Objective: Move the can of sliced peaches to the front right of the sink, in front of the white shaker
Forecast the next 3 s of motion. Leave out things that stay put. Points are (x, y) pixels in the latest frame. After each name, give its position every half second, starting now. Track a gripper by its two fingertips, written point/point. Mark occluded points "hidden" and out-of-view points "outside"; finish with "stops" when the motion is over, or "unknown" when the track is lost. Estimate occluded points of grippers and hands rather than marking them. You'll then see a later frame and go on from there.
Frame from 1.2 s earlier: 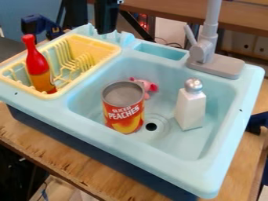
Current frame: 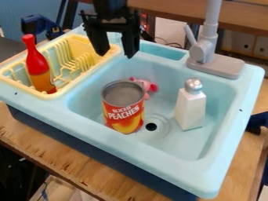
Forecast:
sliced peaches can: (123, 107) (123, 107) (121, 110) (119, 112) (132, 119) (150, 128) (160, 133)
black robot gripper: (103, 55)/(129, 58) (108, 64)/(137, 67) (111, 76)/(141, 78) (114, 87)/(145, 90) (121, 98)/(155, 97) (130, 108)/(166, 103) (135, 114)/(173, 106)

